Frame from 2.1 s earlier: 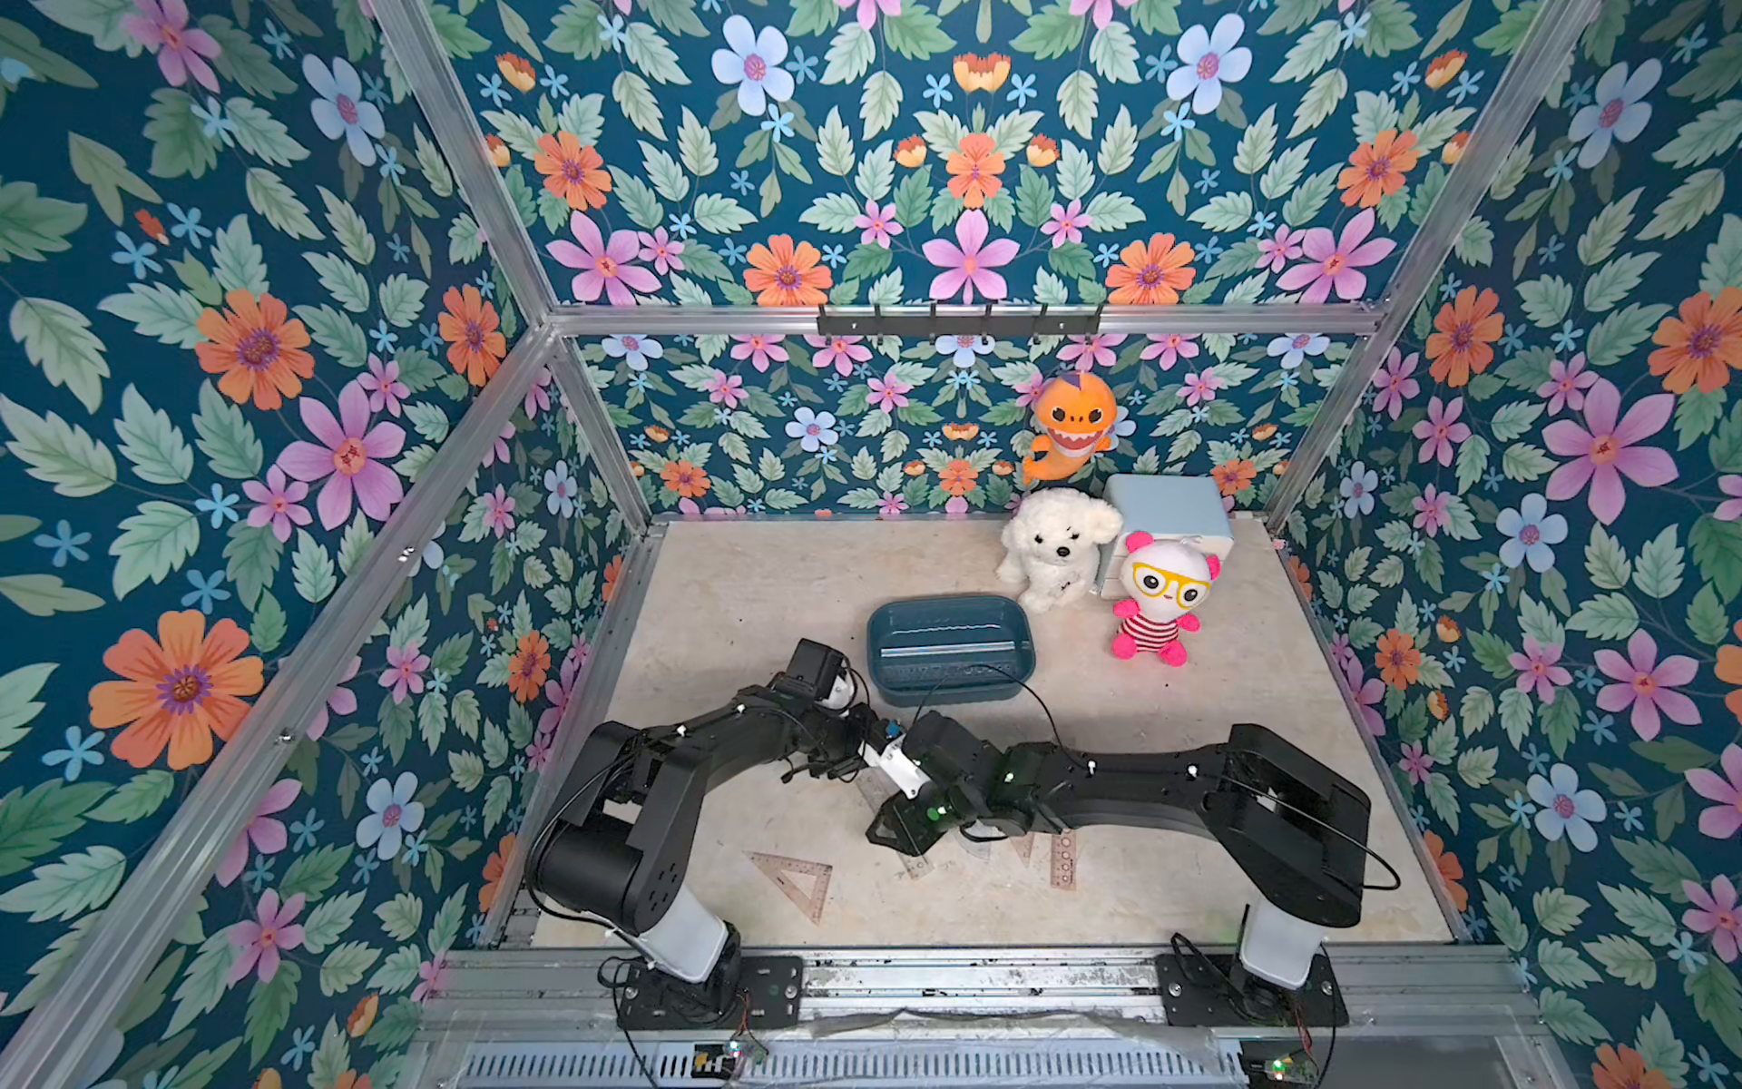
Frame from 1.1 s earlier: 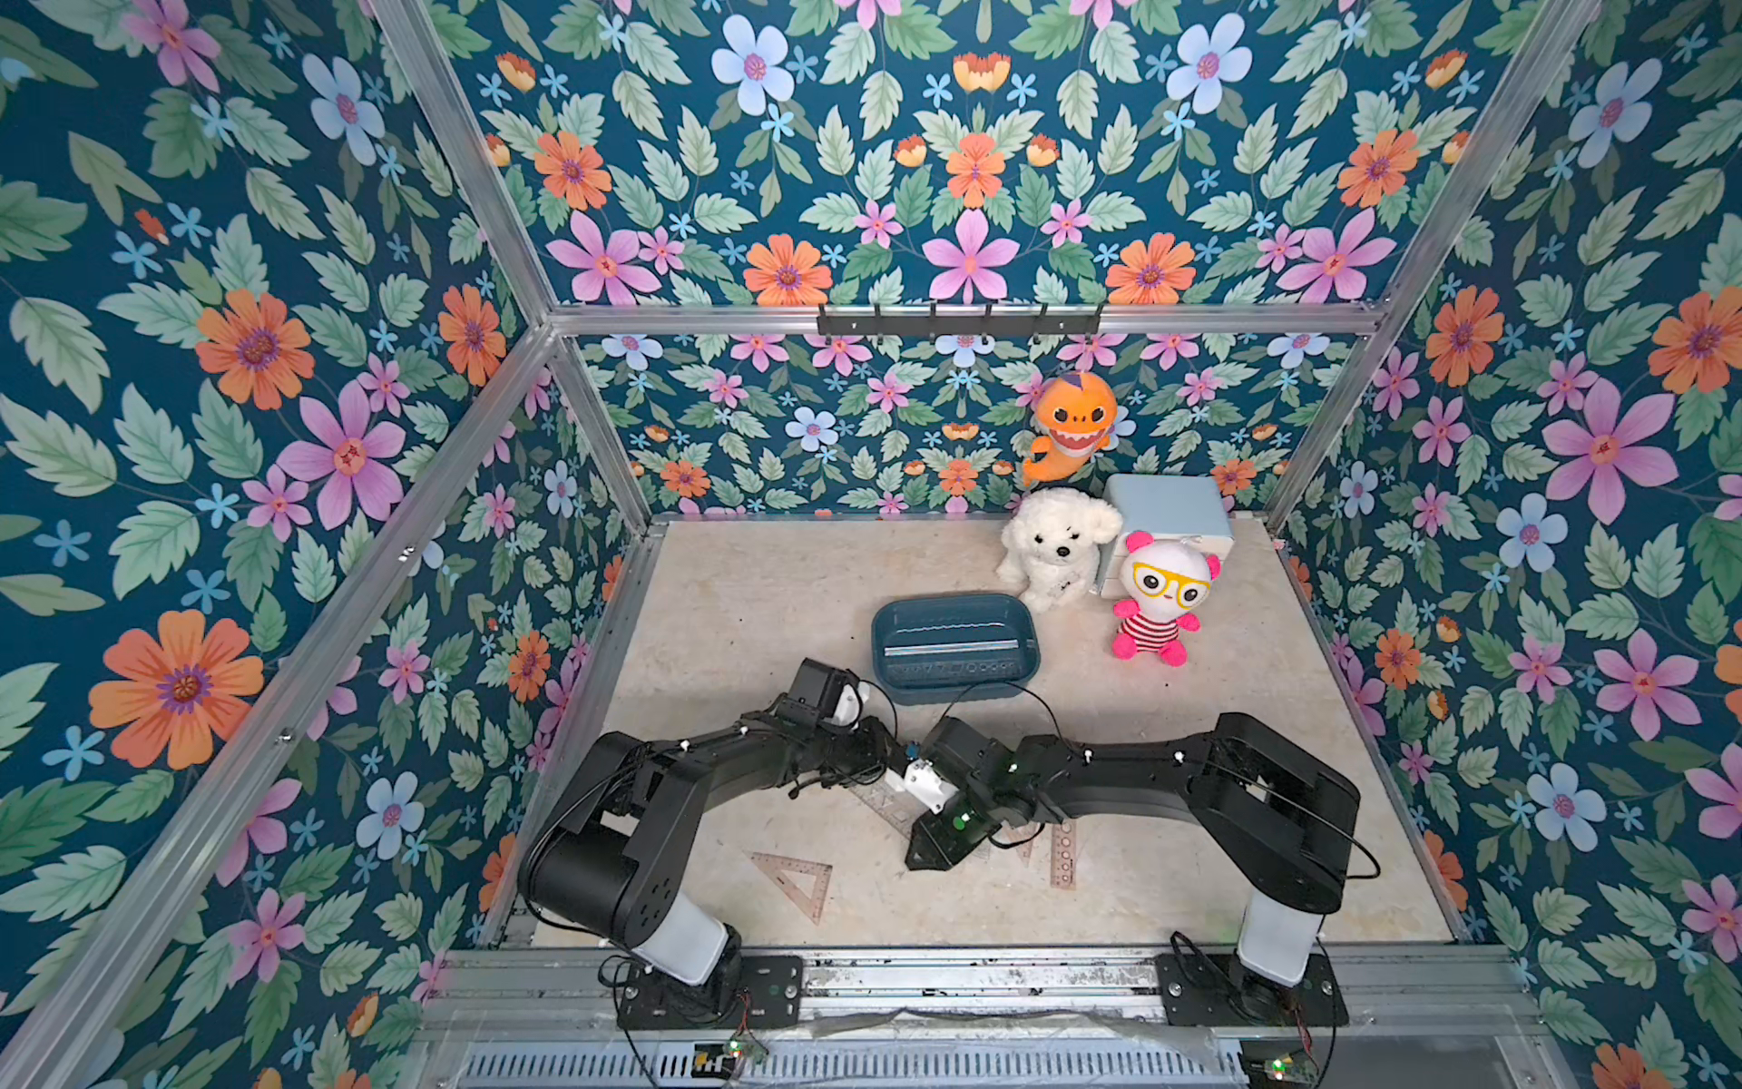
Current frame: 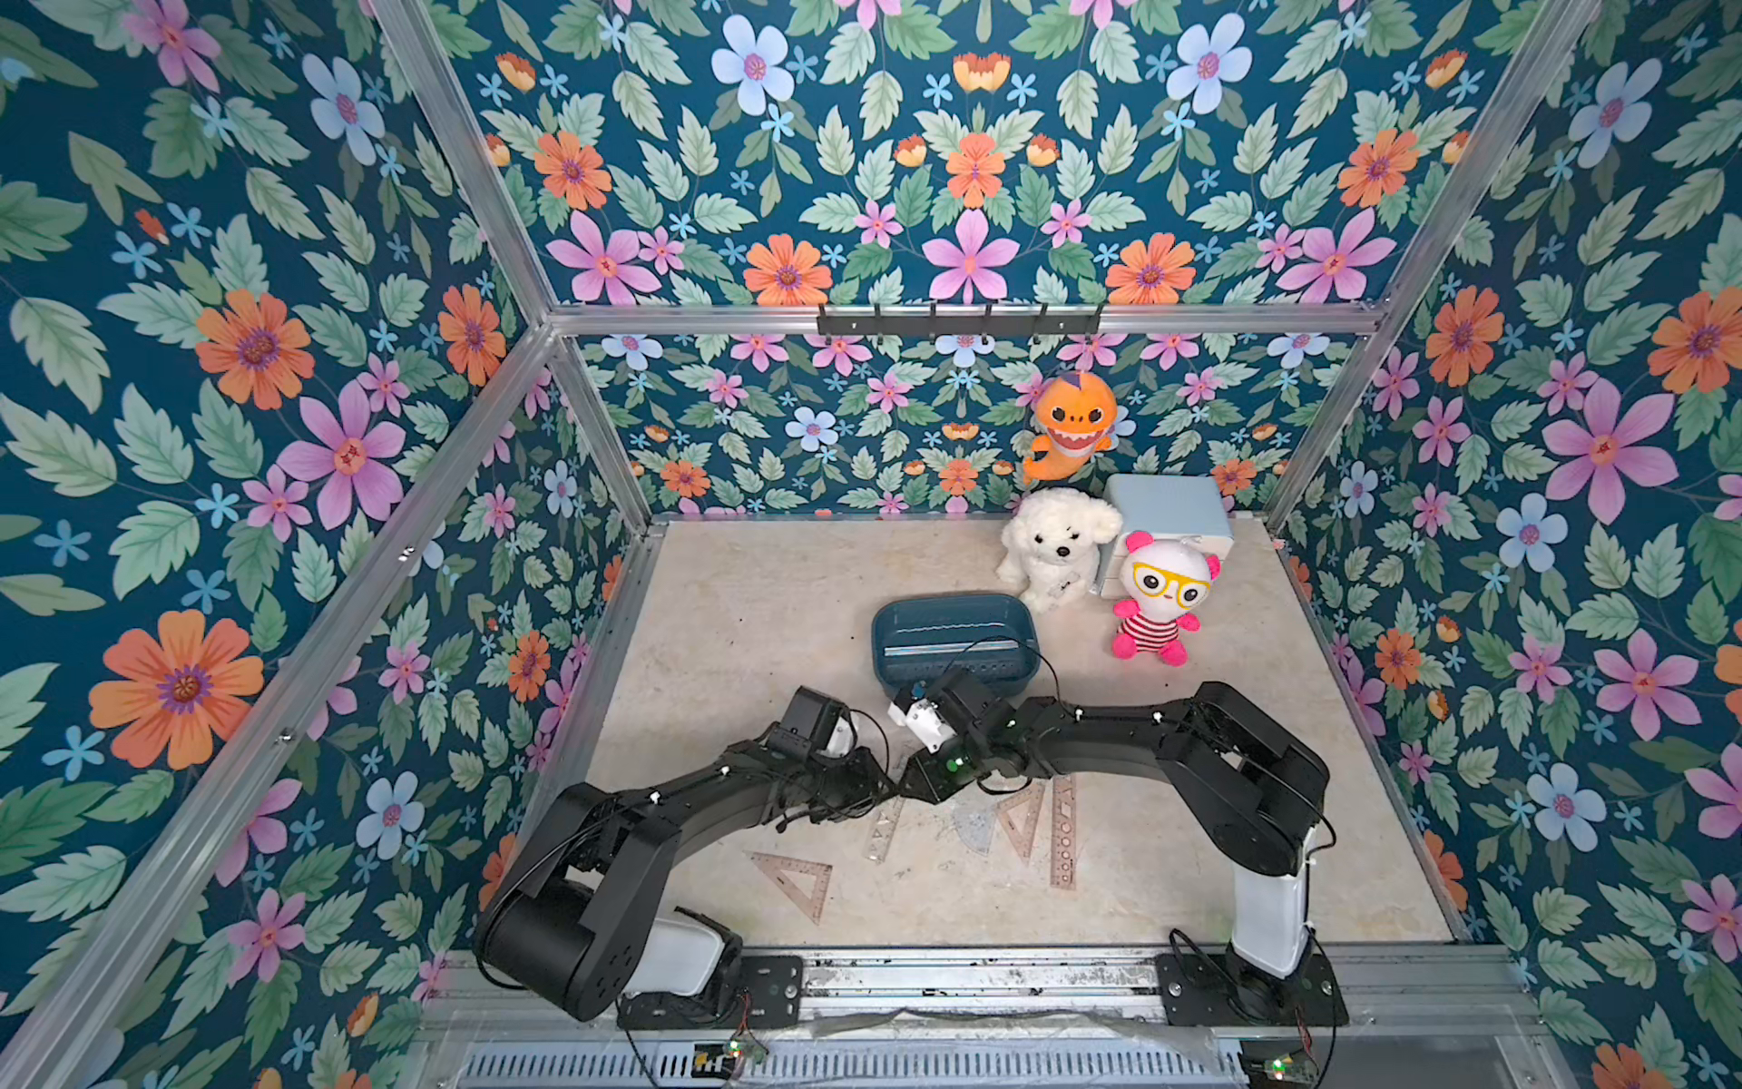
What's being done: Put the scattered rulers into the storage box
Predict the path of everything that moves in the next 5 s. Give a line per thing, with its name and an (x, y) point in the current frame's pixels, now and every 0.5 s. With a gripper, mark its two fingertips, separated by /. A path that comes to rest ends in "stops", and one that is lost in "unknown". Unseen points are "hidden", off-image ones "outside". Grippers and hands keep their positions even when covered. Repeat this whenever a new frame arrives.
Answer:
clear stencil ruler: (887, 819) (896, 825) (896, 825) (892, 825) (892, 819) (902, 788) (934, 755) (946, 747) (947, 746) (960, 672) (958, 630)
left gripper: (885, 800)/(896, 787) (887, 811)/(896, 800) (885, 793)/(893, 785) (888, 789)/(896, 781) (895, 781)/(900, 776) (904, 754)/(908, 749) (939, 720)/(942, 715) (952, 709)/(954, 703) (953, 708)/(955, 702) (937, 677)/(938, 663) (911, 666)/(911, 646)
right gripper: (898, 784)/(906, 792) (912, 776)/(920, 784) (898, 776)/(906, 786) (900, 784)/(905, 792) (900, 775)/(905, 784) (921, 730)/(927, 741) (947, 691)/(950, 702) (946, 679)/(949, 694) (945, 680)/(947, 692) (999, 639)/(1002, 648) (973, 588)/(975, 598)

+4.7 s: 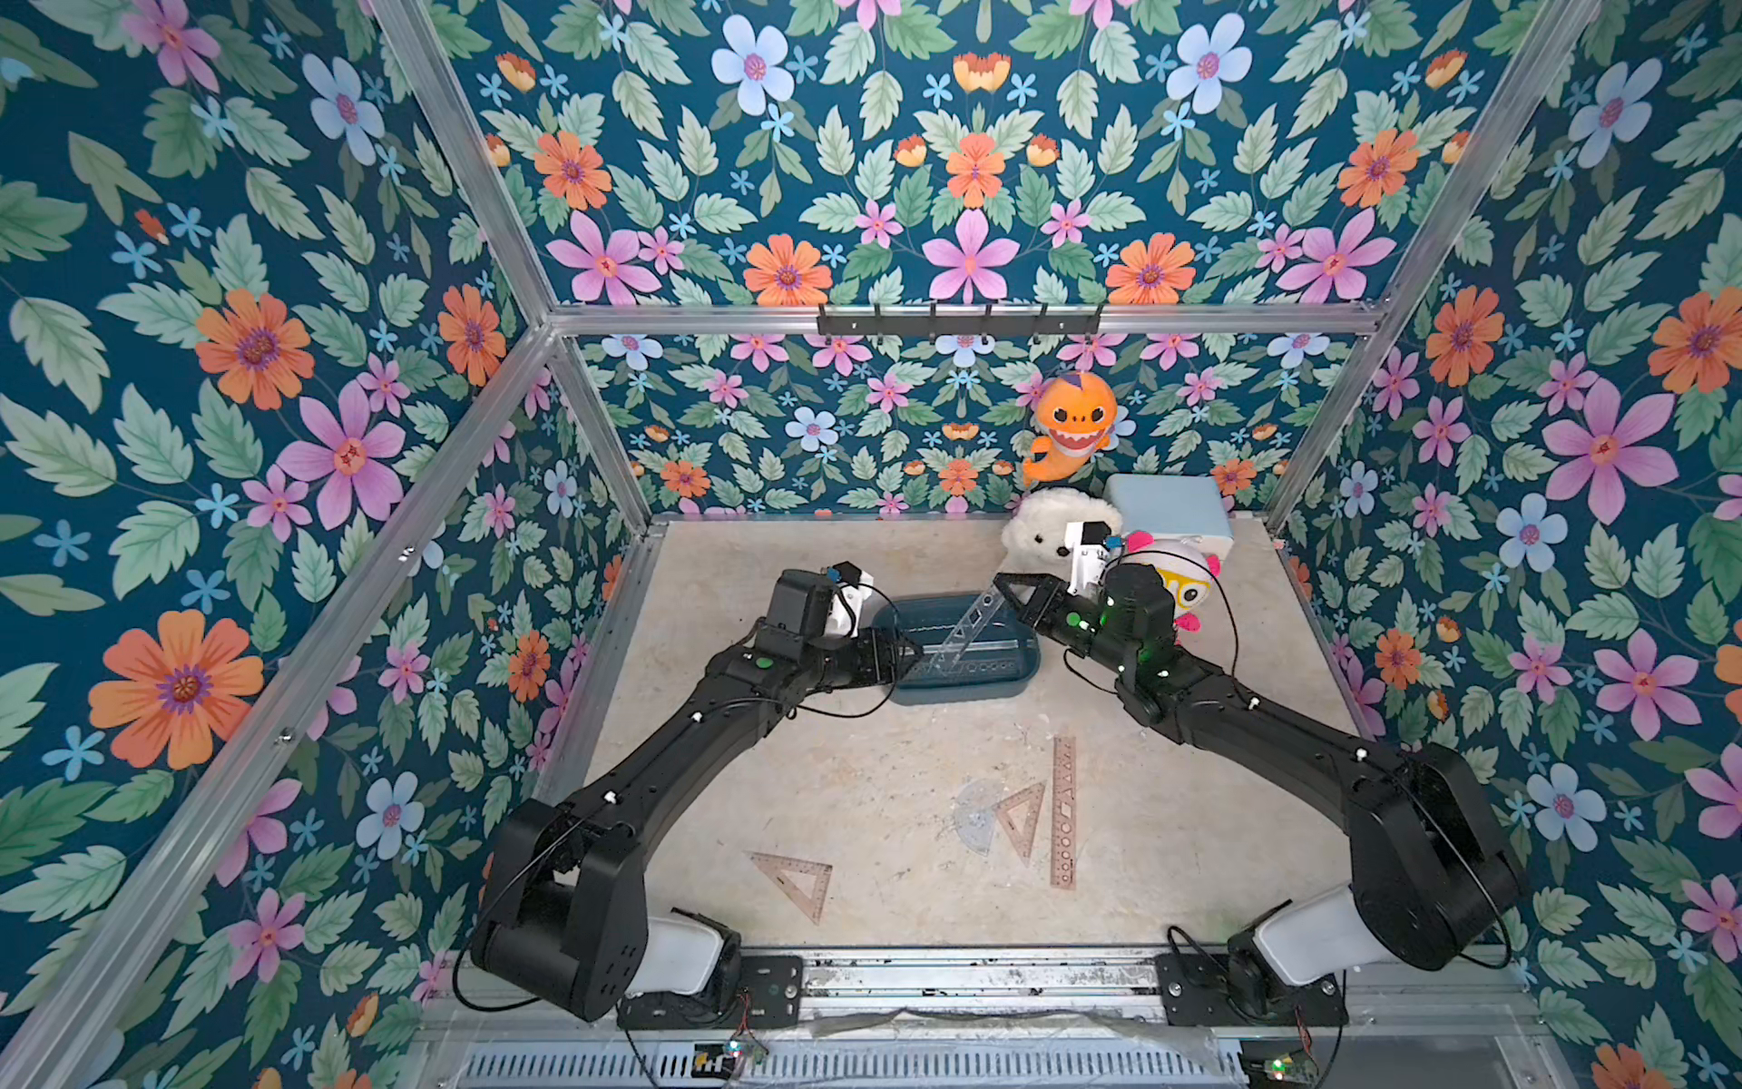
left gripper: (920, 667)/(920, 648) (905, 666)/(905, 645) (890, 664)/(890, 643) (893, 664)/(893, 643) (906, 686)/(906, 670) (936, 736)/(938, 719) (941, 744)/(943, 728) (939, 746)/(942, 730) (929, 752)/(933, 737) (919, 759)/(924, 744) (909, 765)/(915, 751)
right gripper: (993, 577)/(996, 585) (959, 595)/(961, 606) (925, 613)/(925, 626) (934, 583)/(934, 604) (953, 632)/(955, 651) (964, 785)/(972, 799) (957, 809)/(965, 823) (961, 819)/(969, 830) (943, 823)/(951, 833) (925, 827)/(933, 836) (906, 830)/(915, 839)

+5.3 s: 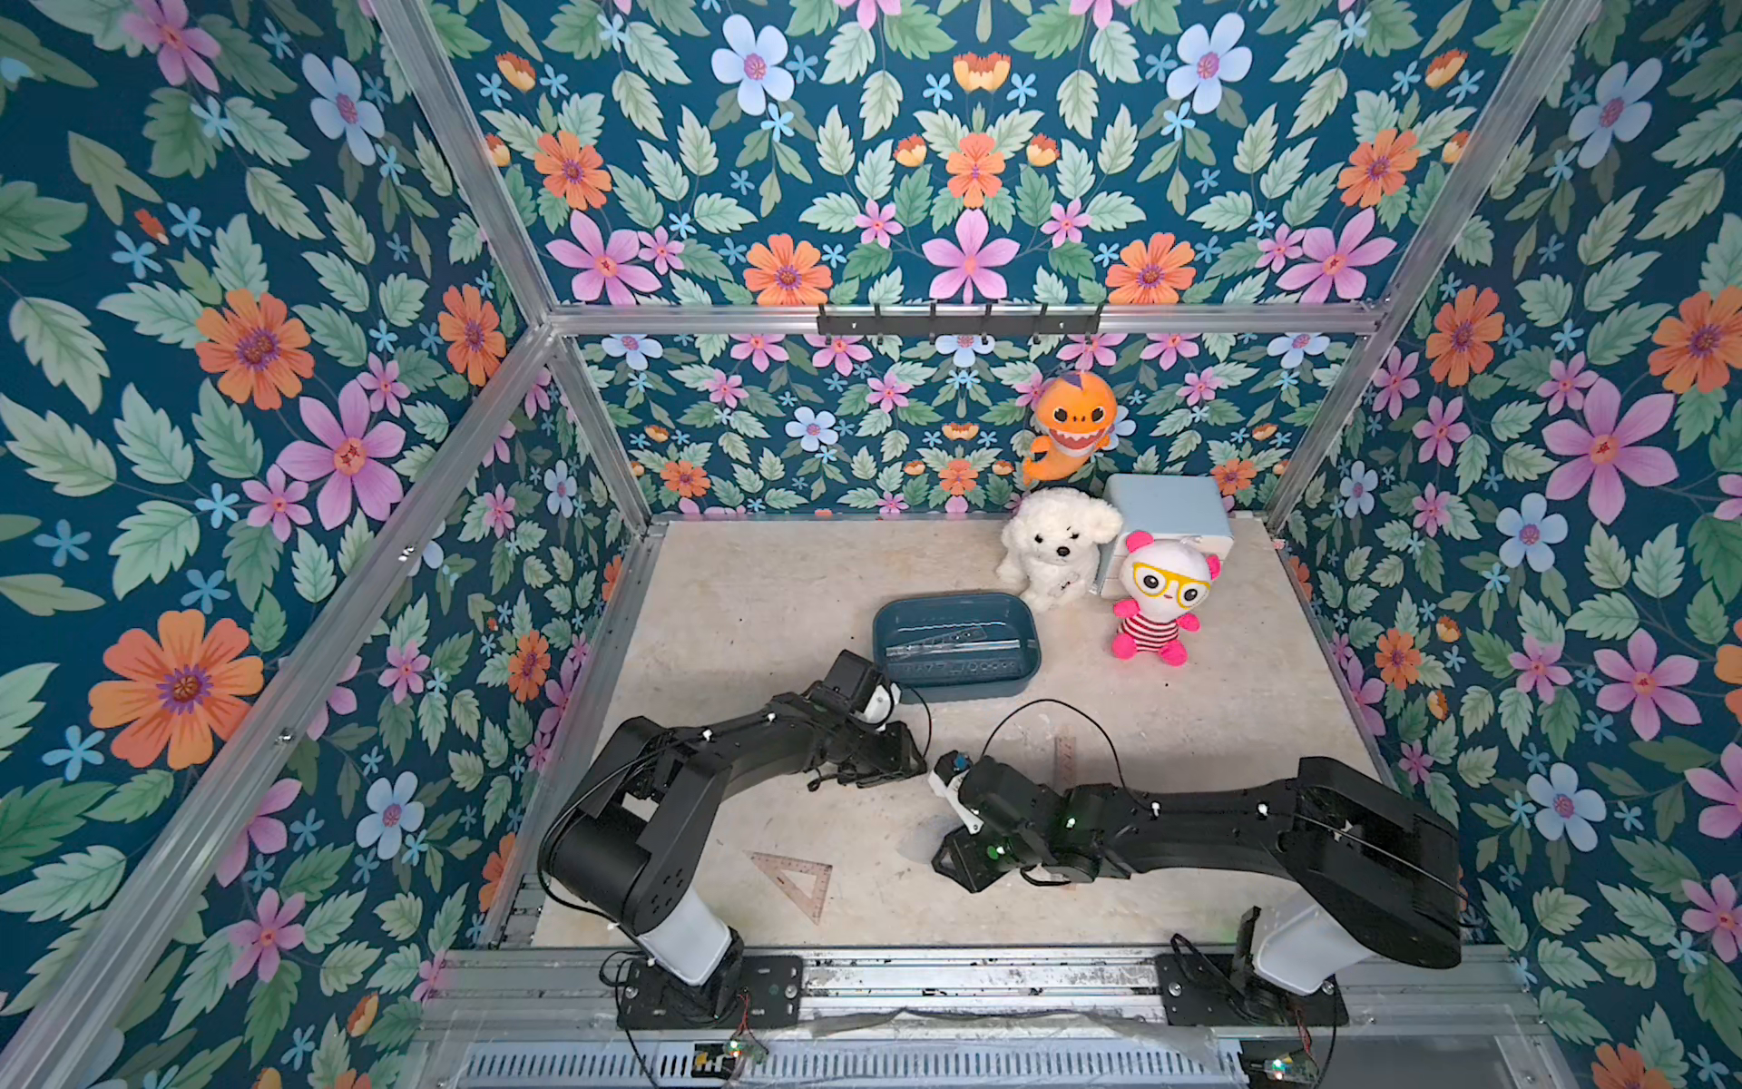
clear protractor: (942, 822) (925, 814) (920, 811) (917, 811) (917, 811) (917, 811) (917, 811) (917, 811) (915, 811) (912, 811) (930, 728)
left gripper: (920, 773)/(925, 762) (909, 803)/(917, 792) (909, 803)/(917, 795) (904, 790)/(912, 781) (912, 781)/(917, 773) (912, 781)/(917, 773) (913, 781)/(919, 773) (915, 781)/(920, 773) (917, 781)/(923, 773) (920, 790)/(925, 784) (934, 715)/(940, 709)
right gripper: (931, 860)/(939, 868) (912, 836)/(920, 844) (923, 814)/(931, 825) (931, 795)/(936, 806) (928, 795)/(934, 806) (928, 798)/(934, 809) (928, 799)/(934, 809) (928, 800)/(934, 809) (931, 800)/(936, 811) (925, 803)/(931, 811) (966, 782)/(974, 792)

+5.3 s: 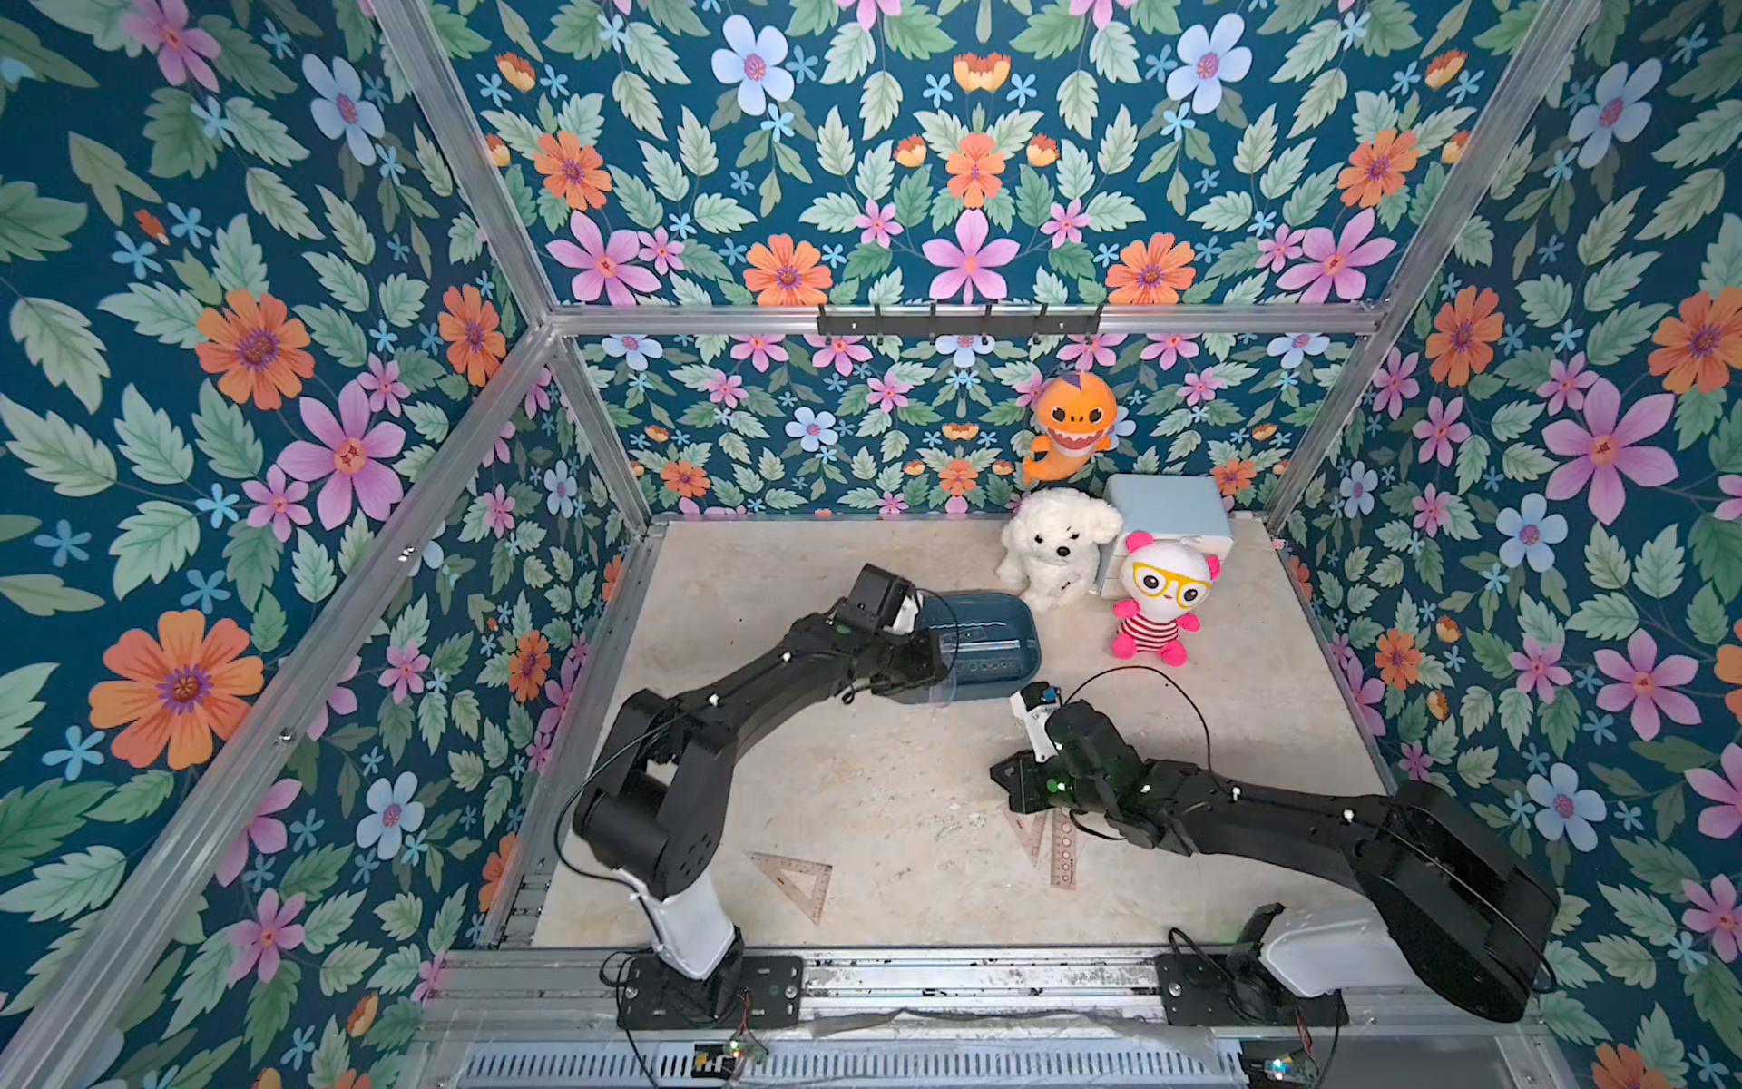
clear protractor: (939, 683) (969, 651) (979, 653) (977, 653) (977, 653) (977, 653) (977, 653) (978, 655) (982, 662) stops
small brown triangle ruler: (1029, 822) (1029, 822) (1029, 822) (1029, 822) (1029, 820) (1019, 808) (1013, 796) (1010, 793) (1004, 797) stops
left gripper: (942, 675)/(947, 670) (969, 648)/(974, 643) (981, 652)/(987, 641) (983, 674)/(986, 656) (987, 729)/(990, 712) (990, 758)/(994, 744) (999, 762)/(1005, 748) (1010, 759)/(1015, 747) (1006, 768)/(1012, 757) (983, 768)/(988, 756) (964, 757)/(969, 744)
right gripper: (988, 770)/(996, 781) (1023, 749)/(1029, 760) (1028, 753)/(1035, 764) (1028, 797)/(1035, 808) (1024, 814)/(1032, 825) (1013, 806)/(1020, 817) (1016, 805)/(1023, 816) (1021, 801)/(1029, 812) (1014, 788)/(1022, 799) stops

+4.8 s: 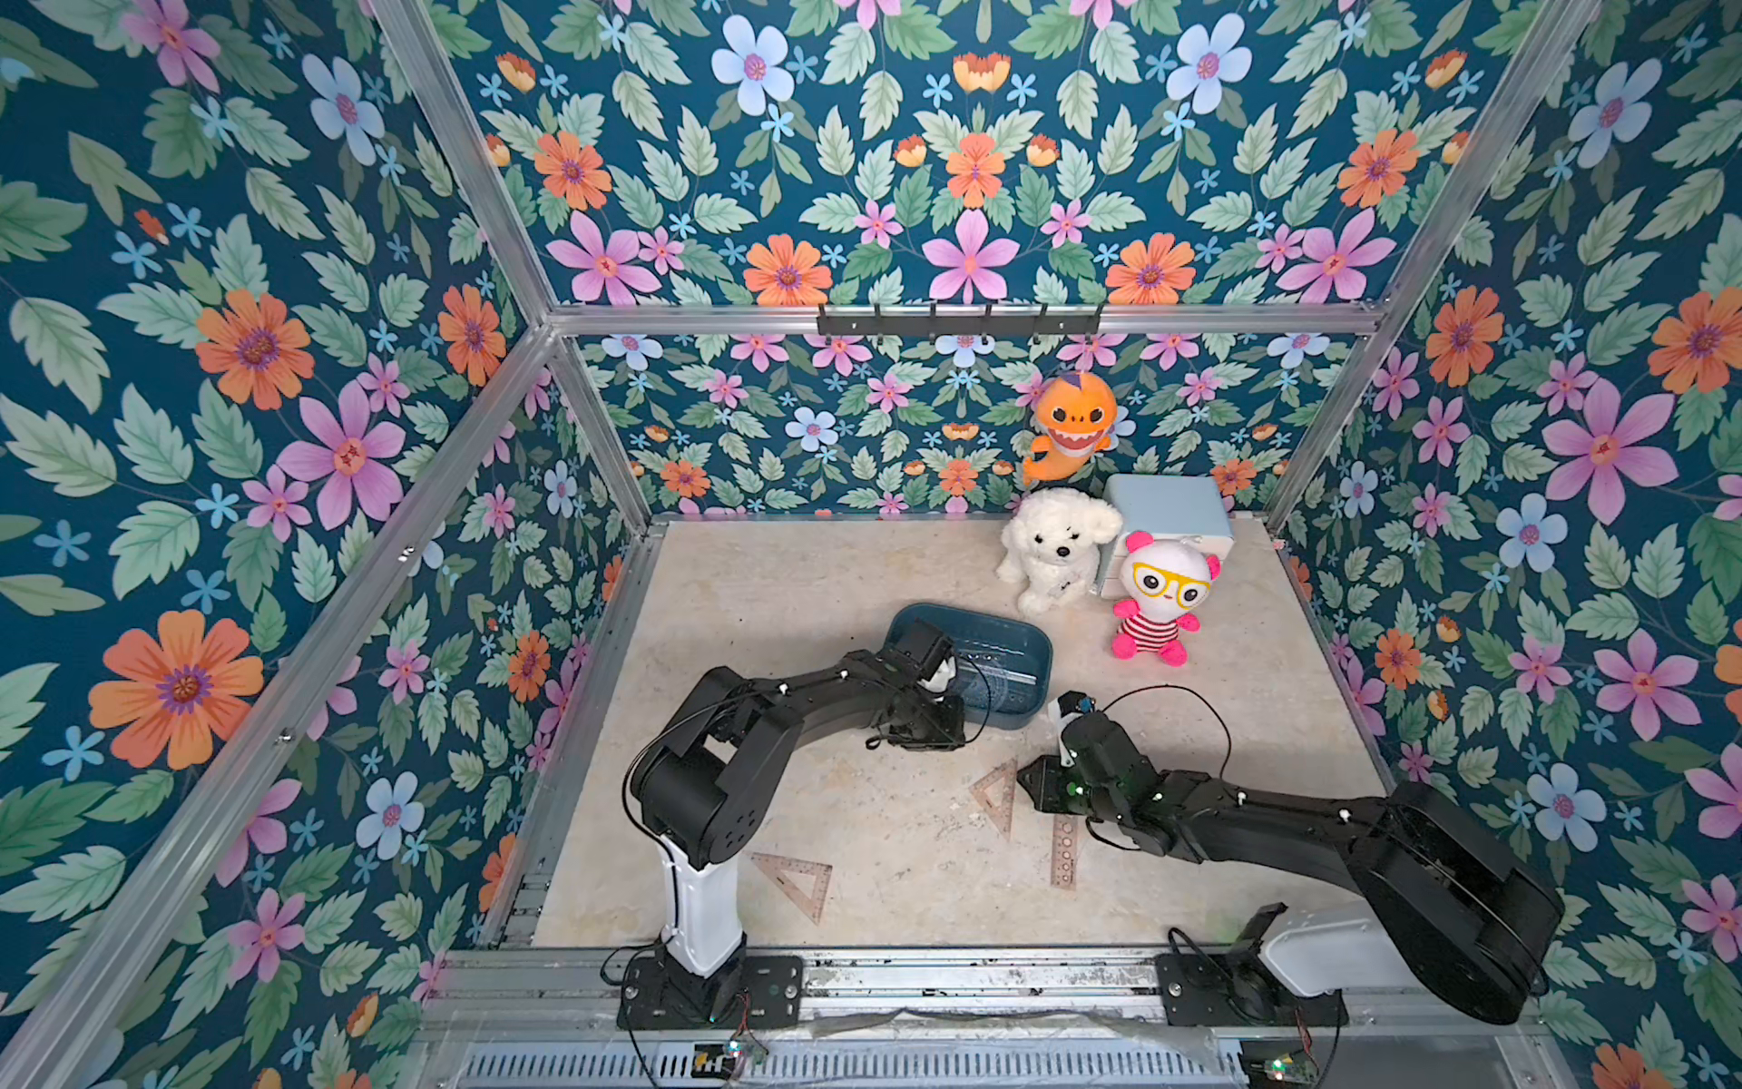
teal storage box: (966, 662) (966, 662) (966, 662) (966, 662) (967, 662) (963, 662) (935, 649) (916, 641) stops
clear stencil ruler: (955, 656) (955, 656) (955, 656) (955, 656) (956, 657) (953, 656) (927, 644) (905, 636) stops
clear protractor: (985, 672) (985, 672) (985, 672) (985, 672) (986, 673) (982, 672) (955, 660) (937, 652) stops
clear straight ruler: (969, 667) (969, 667) (969, 667) (969, 667) (969, 667) (964, 664) (938, 652) (918, 644) stops
left gripper: (961, 746)/(966, 732) (970, 780)/(975, 769) (976, 787)/(984, 776) (981, 787)/(987, 778) (973, 761)/(978, 747) (953, 755)/(958, 741) (942, 757)/(948, 744) (946, 759)/(952, 746) (960, 770)/(968, 759) (972, 775)/(979, 765) (980, 773)/(985, 765)
right gripper: (1015, 773)/(1023, 784) (1006, 782)/(1014, 793) (1002, 786)/(1008, 797) (1004, 787)/(1011, 798) (1027, 740)/(1032, 751) (1021, 688)/(1027, 699) (991, 659)/(996, 670) (991, 648)/(996, 658) (991, 743)/(996, 754) (992, 773)/(1000, 783) (996, 779)/(1002, 787)

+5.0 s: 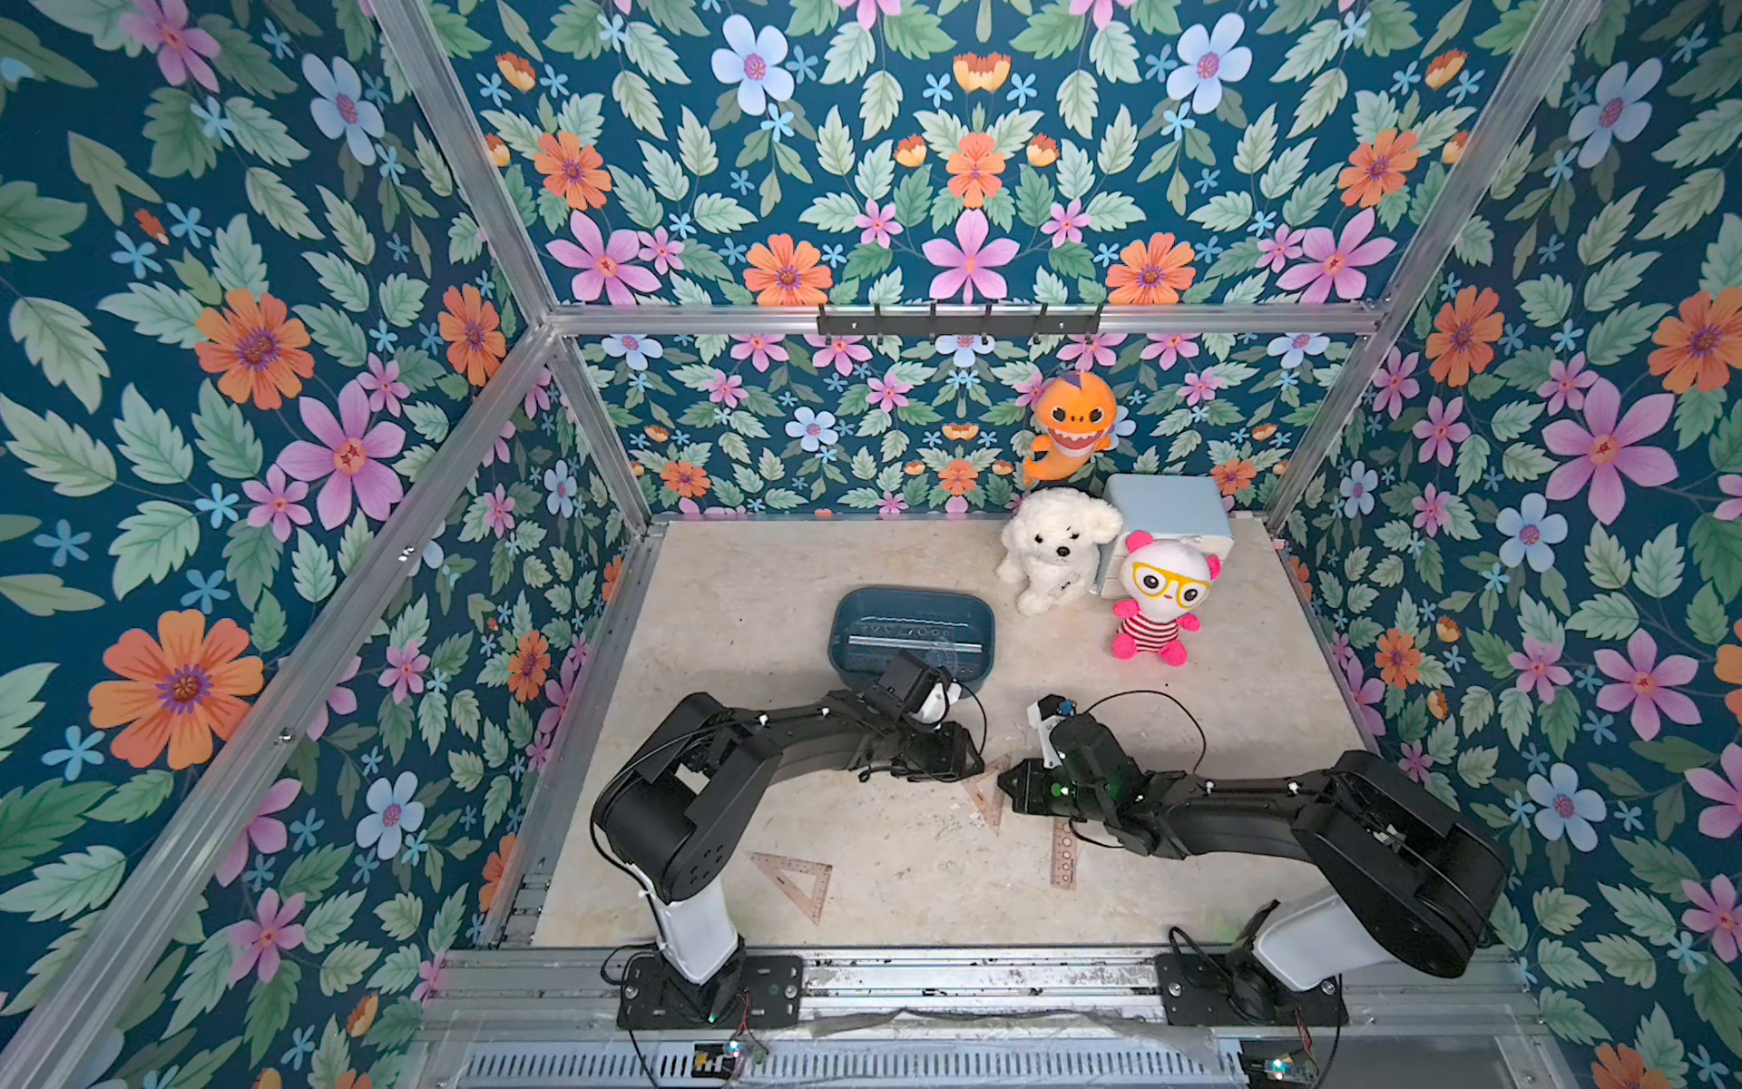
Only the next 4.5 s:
small brown triangle ruler: (985, 795) (983, 792) (983, 798) (980, 800) (977, 803) (953, 705) (939, 664) stops
left gripper: (980, 773)/(985, 765) (983, 773)/(988, 765) (983, 776)/(988, 768) (977, 780)/(983, 773) (972, 784)/(977, 779) (953, 688)/(959, 683) (944, 646)/(949, 640) (937, 640)/(945, 626) (935, 632)/(941, 616) (959, 684)/(964, 665)
right gripper: (996, 779)/(1002, 787) (991, 779)/(996, 787) (985, 776)/(991, 787) (985, 777)/(991, 788) (985, 779)/(991, 790) (1016, 731)/(1022, 739) (1034, 723)/(1039, 731) (1042, 724)/(1048, 734) (1048, 733)/(1054, 741) (1053, 780)/(1060, 793)

